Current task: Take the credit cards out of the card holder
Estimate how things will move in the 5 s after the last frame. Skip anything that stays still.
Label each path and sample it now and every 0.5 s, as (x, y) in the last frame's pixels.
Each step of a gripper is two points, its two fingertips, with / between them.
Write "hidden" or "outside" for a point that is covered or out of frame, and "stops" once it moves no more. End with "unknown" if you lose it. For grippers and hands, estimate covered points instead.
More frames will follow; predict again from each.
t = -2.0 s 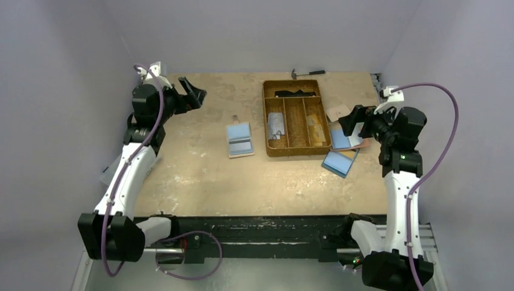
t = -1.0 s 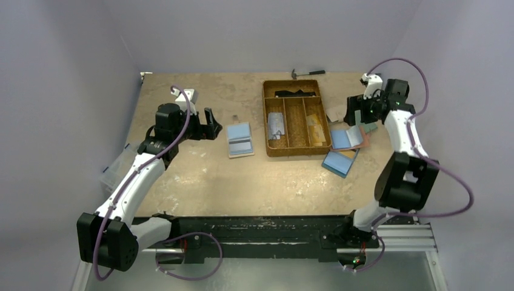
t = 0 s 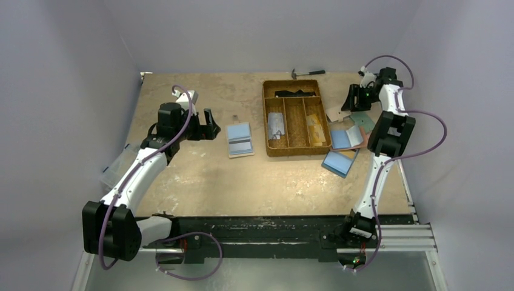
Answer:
beige card holder: (339, 113) (339, 113) (345, 100) (333, 117) (289, 173) (279, 178) stops
robot's left gripper: (200, 128)/(220, 128) (199, 129)/(219, 128) (201, 129)/(221, 129) (210, 128)/(227, 131) (222, 130)/(236, 134) (241, 159)/(254, 161) (239, 170)/(253, 170) (241, 176)/(255, 175) (244, 180)/(257, 179) (247, 185)/(259, 184) (251, 187)/(262, 185)
robot's right gripper: (342, 109)/(351, 109) (345, 107)/(345, 107) (355, 88)/(355, 88) (341, 108)/(341, 108) (292, 166)/(292, 161) (300, 155)/(306, 143) (301, 182)/(297, 158) (297, 193)/(288, 169) (288, 200)/(278, 180) (281, 203)/(273, 186) (282, 187)/(278, 170)

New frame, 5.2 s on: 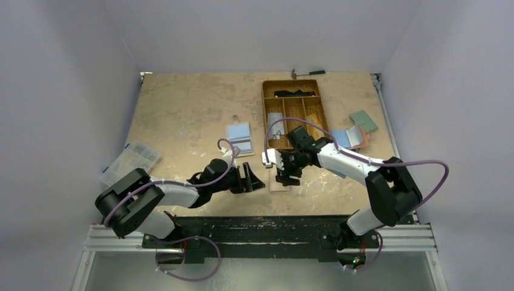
robot's left gripper: (253, 187)/(264, 185) (261, 185)/(271, 182) (262, 184)/(271, 181) (257, 184)/(267, 181) (251, 184)/(262, 182) (249, 179)/(260, 178) (262, 181)/(274, 185) (271, 179)/(288, 183) (283, 183)/(299, 187) (284, 184)/(300, 188) (287, 183)/(290, 184)
robot's right gripper: (282, 186)/(280, 171) (280, 182)/(280, 176) (279, 179)/(279, 178) (284, 180)/(284, 180) (295, 186)/(294, 180) (302, 191)/(301, 181) (303, 182)/(302, 171) (305, 171)/(307, 161) (308, 166)/(311, 156) stops

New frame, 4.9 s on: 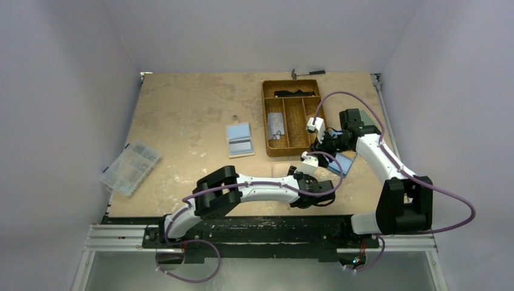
beige card holder: (282, 178) hidden (274, 179) (270, 179) (265, 181) (262, 183) stops
robot's left gripper: (287, 183)/(291, 184) (279, 181)/(280, 181) (264, 180)/(265, 179) (255, 182)/(256, 182) (244, 187)/(245, 187) (240, 188)/(245, 187) (244, 176)/(248, 176) (262, 181)/(262, 181) stops
robot's right gripper: (309, 164)/(313, 154) (310, 165)/(313, 156) (303, 172)/(304, 161) (286, 192)/(282, 178) (273, 185)/(271, 176) (274, 182)/(273, 178) (270, 180)/(270, 178) stops

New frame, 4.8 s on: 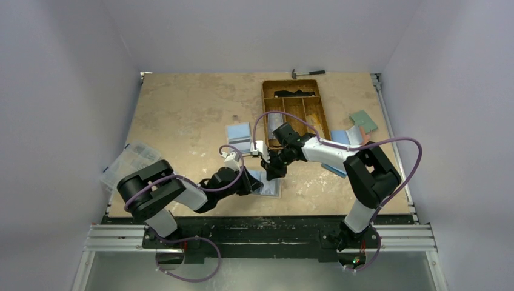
beige card holder: (262, 183) (257, 186) (252, 185) (250, 182) (254, 186) stops
silver card with black stripe: (270, 184) (265, 187) (260, 186) stops
robot's left gripper: (262, 185)/(262, 185) (256, 188)/(256, 188) (251, 188)/(251, 188) (249, 185)/(249, 185) (251, 186)/(254, 186) (246, 180)/(252, 180) (253, 186)/(256, 187) stops

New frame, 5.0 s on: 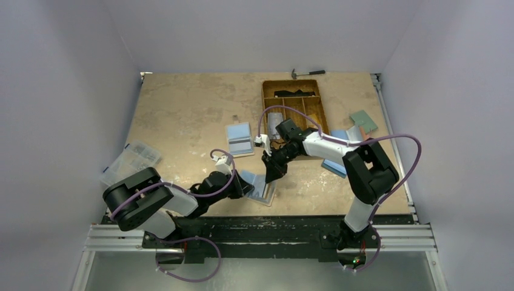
beige card holder: (256, 187) (256, 188) (256, 188) (255, 188) (254, 188) (254, 188) (254, 188) (254, 188) (253, 186) (252, 180) (252, 177)
silver card with black stripe: (260, 187) (260, 187) (259, 186) (254, 186) (249, 187) (247, 188) (245, 188) (245, 188) (246, 185) (249, 179) (251, 176)
robot's left gripper: (253, 188)/(254, 188) (253, 189)/(254, 189) (254, 190)/(256, 189) (249, 191)/(257, 190) (245, 191)/(256, 189) (244, 190)/(251, 189) (240, 190)/(246, 189) (241, 190)/(242, 190) (243, 188)/(243, 188) (247, 181)/(247, 181) (249, 179)/(249, 179)
robot's right gripper: (265, 182)/(266, 181) (268, 183)/(268, 182) (265, 183)/(265, 181) (256, 184)/(257, 182) (252, 188)/(252, 187) (252, 187)/(252, 186) (253, 188)/(253, 186) (253, 188)/(254, 186) (253, 187)/(253, 184) (258, 179)/(257, 175) (259, 177)/(258, 173)

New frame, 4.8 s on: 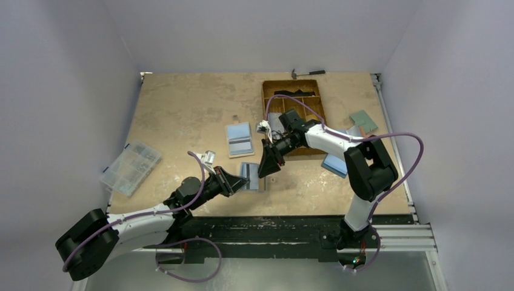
beige card holder: (252, 178) (252, 176) (252, 173) (253, 172) (253, 171) (253, 171) (252, 172) (251, 173) (249, 175) (244, 179) (238, 186)
robot's left gripper: (249, 179)/(249, 179) (249, 178)/(249, 178) (249, 176)/(249, 176) (249, 175)/(249, 175) (248, 173)/(248, 173) (246, 172)/(248, 173) (245, 171)/(245, 171) (244, 173)/(244, 173) (243, 172)/(243, 172) (241, 171)/(241, 171) (237, 177)/(237, 177)

